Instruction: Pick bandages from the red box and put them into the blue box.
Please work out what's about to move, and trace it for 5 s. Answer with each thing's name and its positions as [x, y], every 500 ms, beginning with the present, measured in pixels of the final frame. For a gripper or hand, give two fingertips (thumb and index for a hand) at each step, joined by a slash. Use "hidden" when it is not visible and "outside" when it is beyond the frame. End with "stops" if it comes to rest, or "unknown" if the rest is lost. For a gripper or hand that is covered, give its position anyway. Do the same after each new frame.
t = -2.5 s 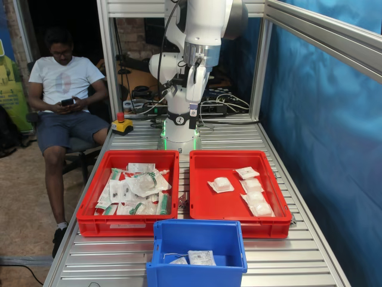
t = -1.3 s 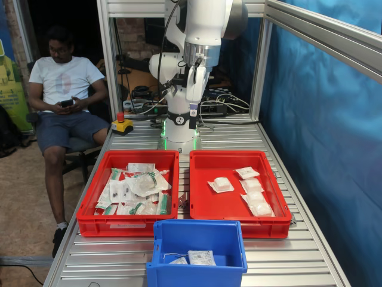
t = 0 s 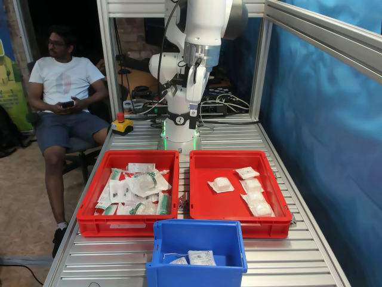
gripper: [195, 113]/[192, 123] [195, 113]/[192, 123] [195, 113]/[192, 123] [195, 113]/[192, 124] [202, 118]/[201, 129] [215, 127]/[217, 141] [219, 144]/[222, 158] [216, 153]/[218, 167] [217, 155]/[221, 168] [222, 154]/[227, 167] [228, 154]/[234, 166]

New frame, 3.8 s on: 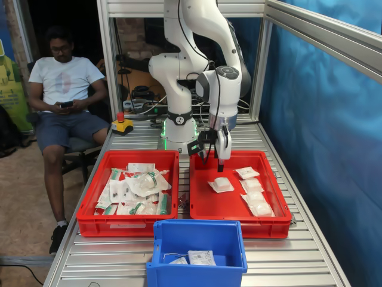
gripper: [216, 155]/[220, 168] [219, 155]/[224, 168] [226, 153]/[231, 166] [231, 156]/[238, 168] [235, 158]/[242, 170] [239, 160]/[247, 172] [242, 161]/[252, 173] [242, 163]/[251, 176] [242, 164]/[251, 177] [244, 166]/[250, 175] [244, 169]/[247, 173]

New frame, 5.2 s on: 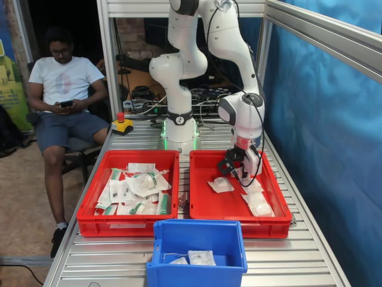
white packaged bandage: [244, 175] [242, 169] [241, 163] [246, 155] [252, 146] [241, 146] [217, 171] [207, 181] [200, 186] [194, 190] [187, 190]
gripper: [243, 171]/[244, 174] [236, 171]/[237, 173] [233, 163]/[234, 165] [247, 154]/[248, 156] [253, 144]/[254, 145] [241, 141]/[241, 142] [217, 168]/[216, 169] [198, 187]/[197, 189] [197, 188]/[196, 190] [193, 187]/[191, 189] [187, 188]/[186, 189]

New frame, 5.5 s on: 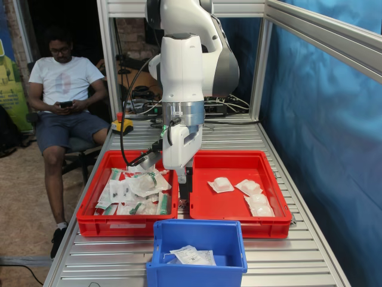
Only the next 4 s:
hand on the right: [72, 101]/[66, 108] [72, 101]/[66, 108] [72, 101]/[66, 108] [72, 101]/[66, 108] [72, 101]/[65, 108] [72, 101]/[65, 108] [72, 101]/[67, 108] [73, 102]/[73, 108] outside
gripper: [187, 186]/[184, 191] [189, 184]/[182, 194] [189, 184]/[182, 194] [189, 174]/[181, 185] [182, 158]/[175, 167] [178, 142]/[173, 153] [181, 125]/[176, 135] [180, 127]/[176, 139] [181, 128]/[176, 140]

